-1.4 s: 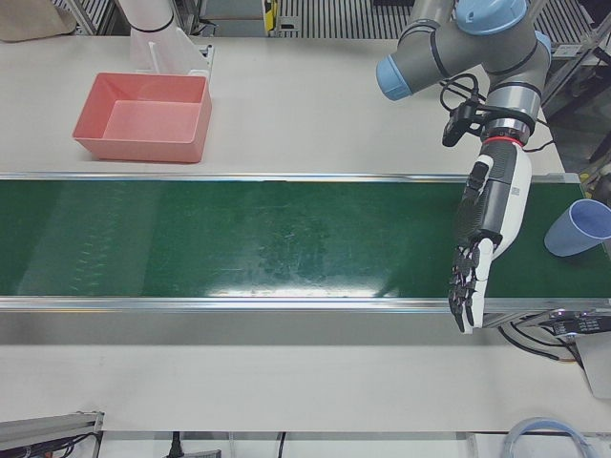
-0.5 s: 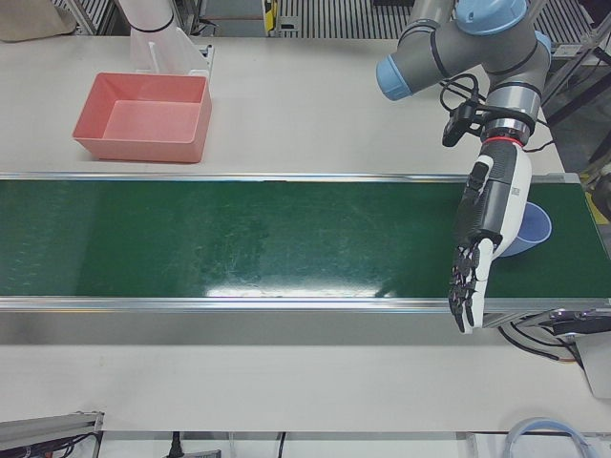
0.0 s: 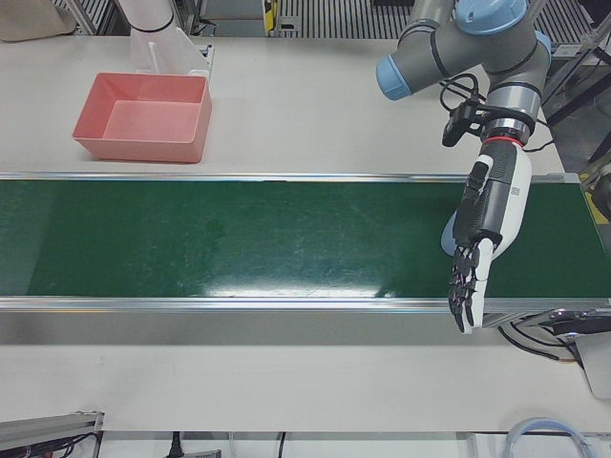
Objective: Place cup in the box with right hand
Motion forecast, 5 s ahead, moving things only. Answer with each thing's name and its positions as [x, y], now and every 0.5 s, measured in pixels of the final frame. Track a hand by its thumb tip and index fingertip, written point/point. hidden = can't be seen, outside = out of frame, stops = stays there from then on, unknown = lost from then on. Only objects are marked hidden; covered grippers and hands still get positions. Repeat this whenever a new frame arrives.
blue plastic cup: [474, 228] [442, 228] [411, 228] [379, 228] [346, 227] [315, 227] [284, 227] [251, 226] [218, 226] [185, 226] [155, 226]

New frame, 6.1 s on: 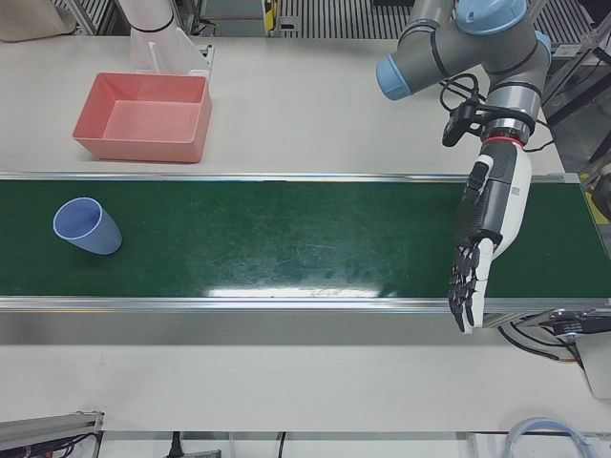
blue plastic cup: [87, 226] [54, 226] [21, 226] [2, 226] hidden hidden hidden hidden hidden hidden hidden

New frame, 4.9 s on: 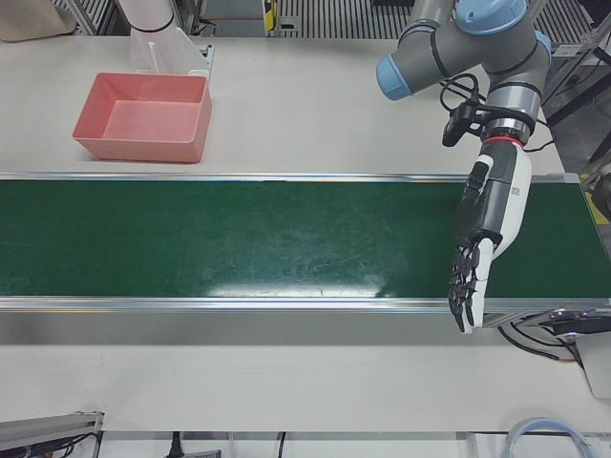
blue plastic cup: hidden hidden hidden hidden hidden [49, 59] [62, 63] [75, 67] [140, 94] [149, 114] [158, 132]
left robot hand: outside outside outside outside outside [35, 35]/[59, 63] [52, 33]/[75, 70] [68, 32]/[92, 76] [78, 31]/[106, 85] [43, 43]/[59, 85] [12, 54]/[17, 86]

